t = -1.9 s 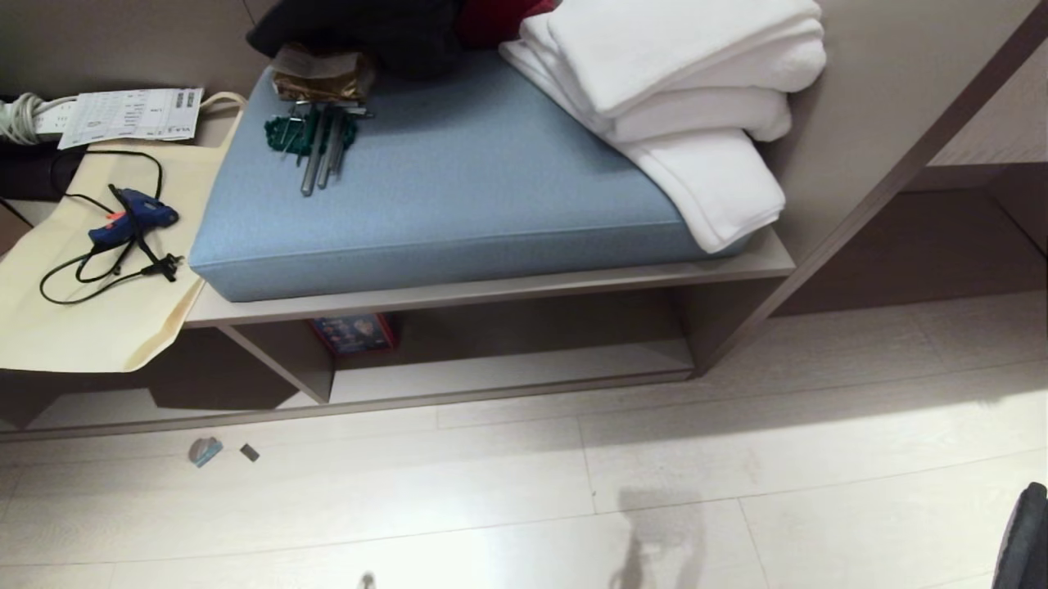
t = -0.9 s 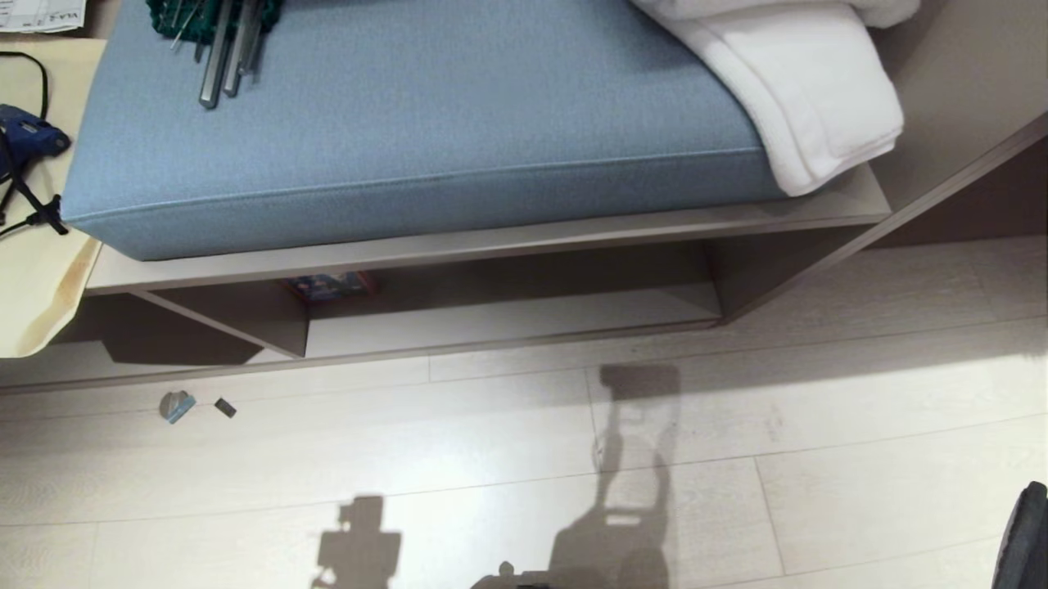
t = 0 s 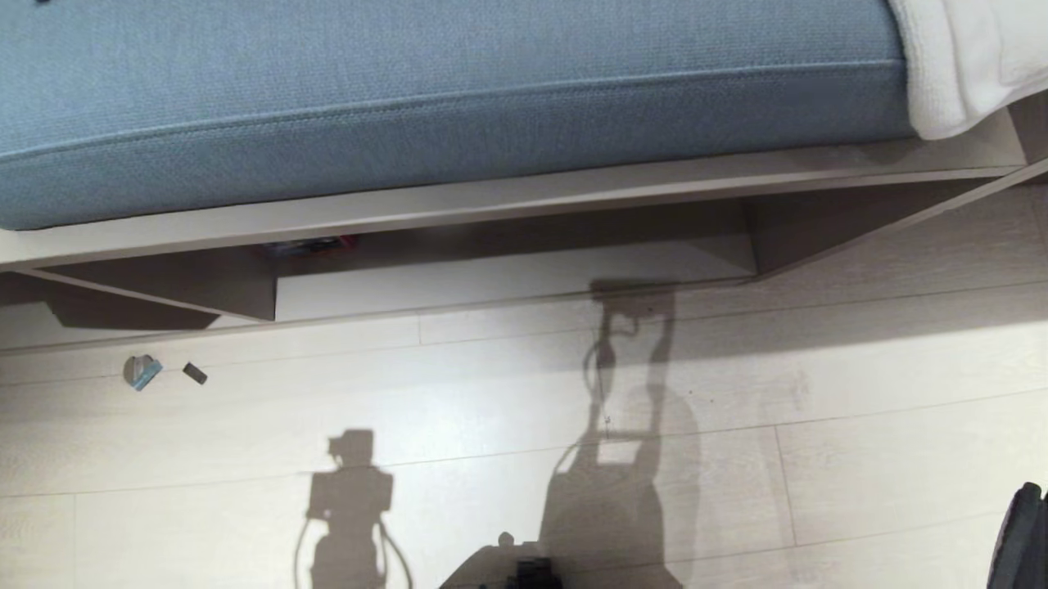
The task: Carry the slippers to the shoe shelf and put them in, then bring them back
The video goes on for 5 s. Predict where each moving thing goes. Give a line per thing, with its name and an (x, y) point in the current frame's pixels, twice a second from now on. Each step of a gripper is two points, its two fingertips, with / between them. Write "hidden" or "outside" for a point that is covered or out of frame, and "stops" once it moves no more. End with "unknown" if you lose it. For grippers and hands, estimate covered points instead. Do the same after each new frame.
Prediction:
black slipper: (1023, 560) (1023, 560) (1020, 561) (1023, 542) (947, 451) (844, 337) (775, 265) (740, 226) (717, 187) (704, 165) (696, 166)
black slipper: (1045, 553) (1045, 553) (1044, 549) (1044, 517) (984, 424) (896, 322) (830, 254) (794, 212) (771, 174) (756, 151) (746, 151)
robot's right gripper: outside outside outside outside (936, 445)/(938, 444) (842, 303)/(844, 302) (799, 239)/(801, 239) (759, 207)/(762, 207) (741, 157)/(744, 157) (729, 129)/(732, 129) (720, 129)/(722, 129)

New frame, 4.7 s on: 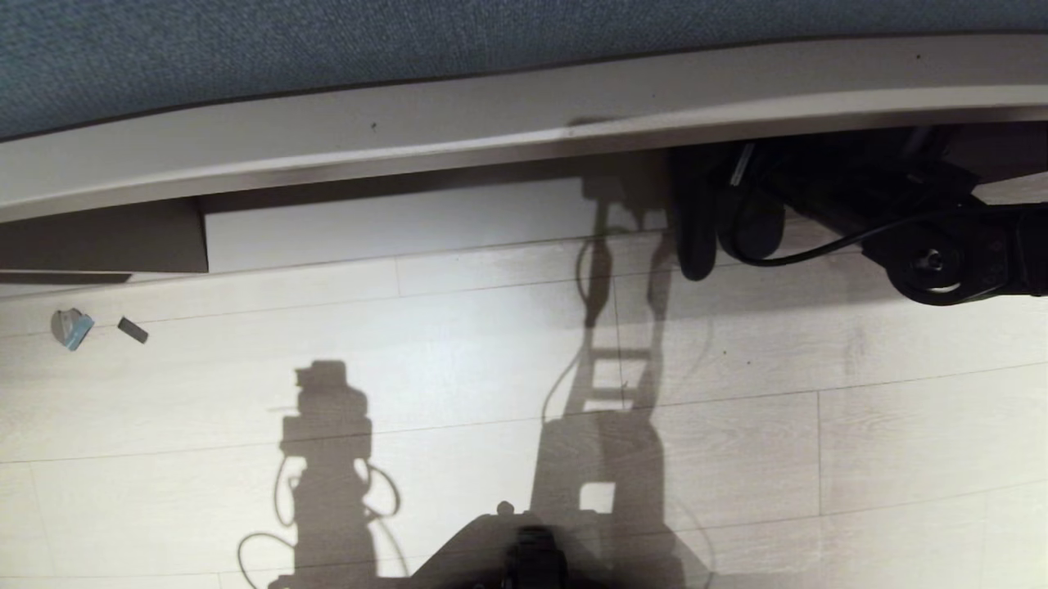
black slipper: (701, 160) (694, 169) (690, 176) (686, 183) (674, 189) (665, 196) (654, 207) (658, 207) (653, 223) (652, 224) (658, 202)
black slipper: (752, 146) (743, 153) (738, 159) stops
robot's right gripper: (725, 128)/(727, 128) (716, 129)/(719, 128) (712, 134)/(714, 134) (702, 146)/(706, 145) (677, 149)/(724, 140) (662, 170)/(725, 157) (666, 178)/(740, 163) (664, 189)/(741, 175) (660, 221)/(736, 203) (666, 210)/(746, 193) (669, 170)/(754, 161)

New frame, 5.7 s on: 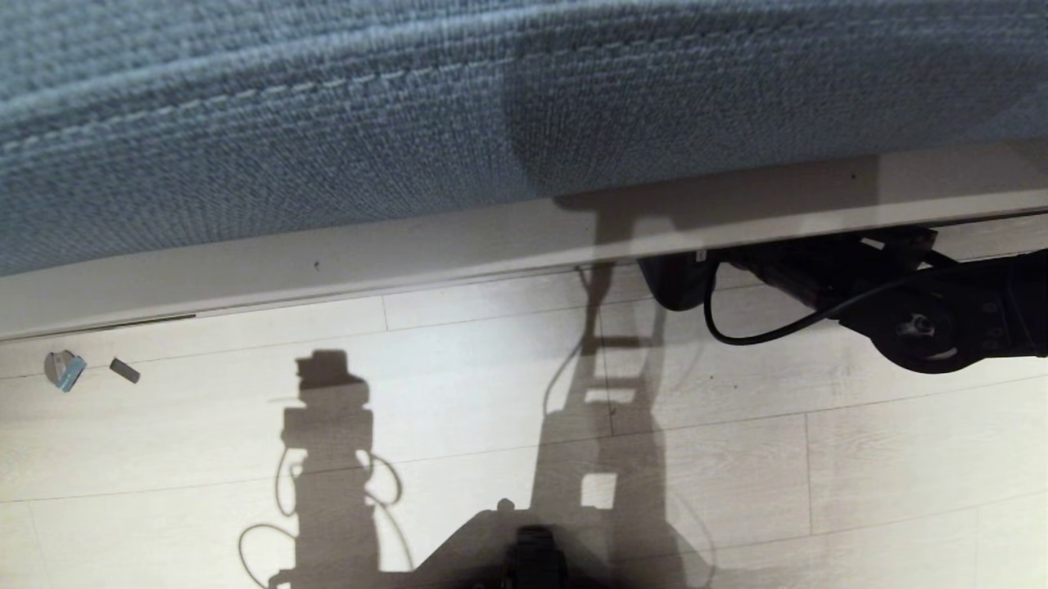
robot's right gripper: (662, 209)/(743, 192) (668, 209)/(752, 191) (672, 225)/(758, 203) (666, 275)/(752, 244) (679, 331)/(763, 292) (693, 429)/(756, 363) (761, 539)/(788, 430) (886, 514)/(892, 475) outside outside outside

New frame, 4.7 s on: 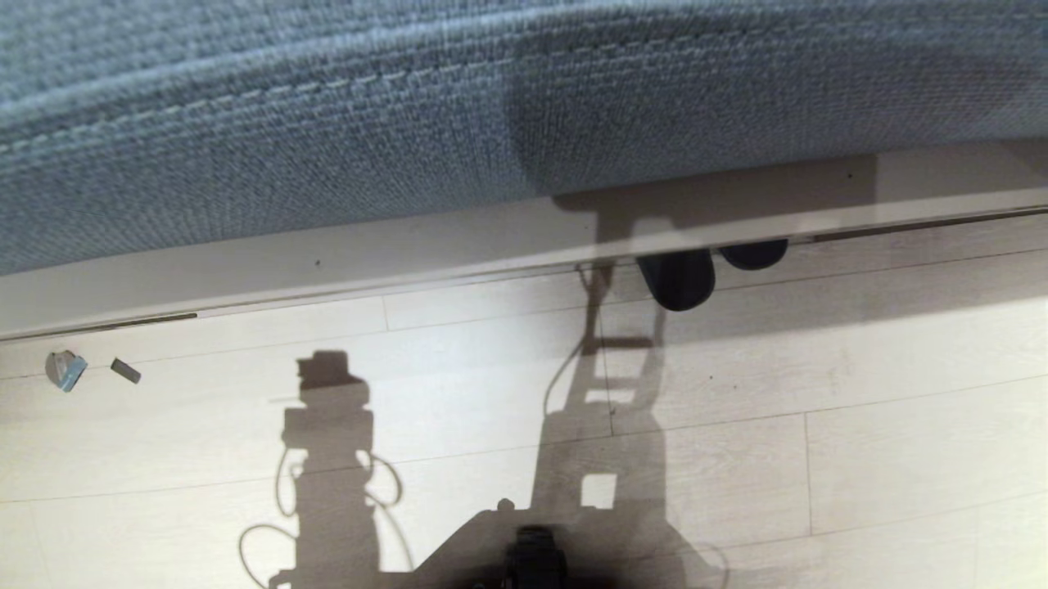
black slipper: (657, 200) (657, 200) (646, 215) (635, 237) (622, 263) (610, 289) (602, 314) (596, 339) (591, 364) (588, 389) (585, 413)
black slipper: (734, 164) (734, 164) (719, 180) (701, 205) (683, 235) (664, 265) (651, 292) (641, 317) (633, 343) (627, 370) (620, 394)

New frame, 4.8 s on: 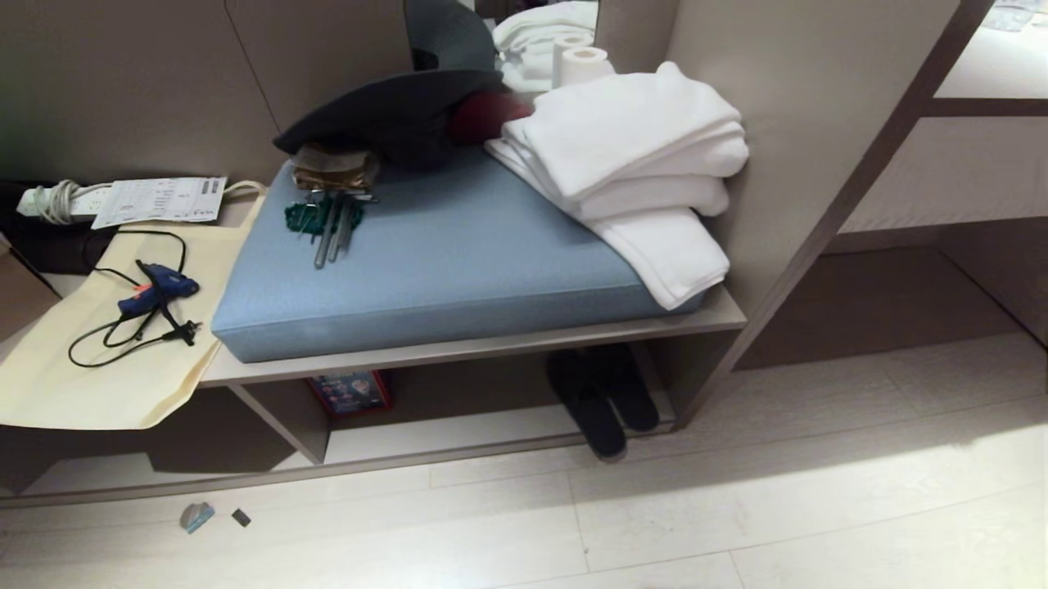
black slipper: (586, 404) (583, 427) (583, 453) (581, 470) (580, 473) (580, 473) (580, 473) (580, 473) (605, 479) (633, 486) (640, 488)
black slipper: (622, 384) (616, 407) (615, 432) (612, 450) (612, 453) (612, 453) (612, 453) (612, 453) (639, 461) (668, 471) (676, 474)

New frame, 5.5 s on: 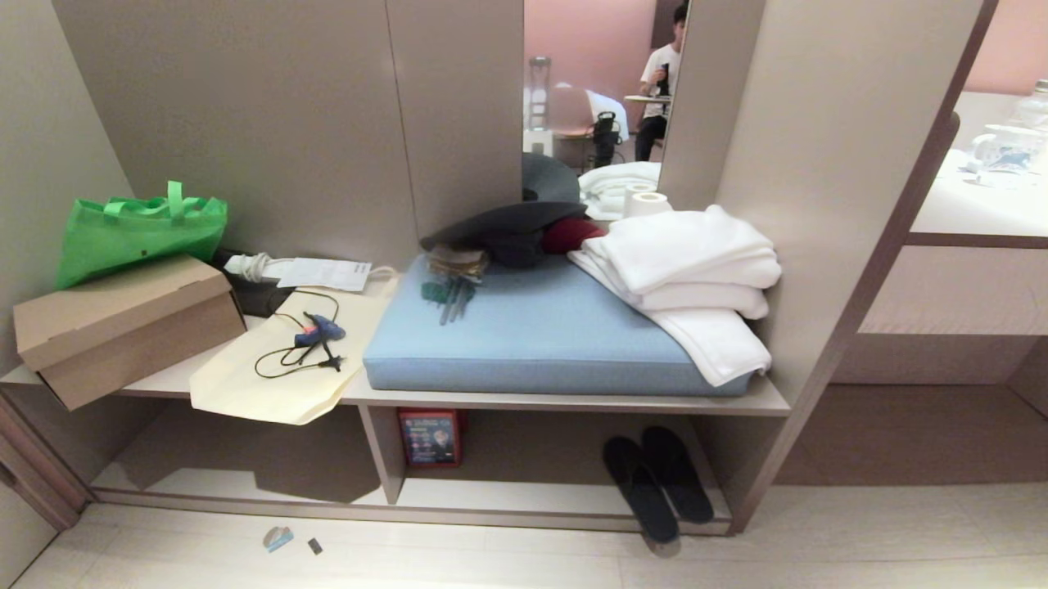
black slipper: (640, 488) (642, 495) (645, 503) (646, 491) (648, 468) (651, 445) (655, 423) (662, 399) (671, 375) (681, 353) (694, 332)
black slipper: (676, 474) (679, 480) (683, 486) (684, 476) (688, 453) (694, 428) (701, 406) (711, 383) (722, 360) (734, 338) (751, 316)

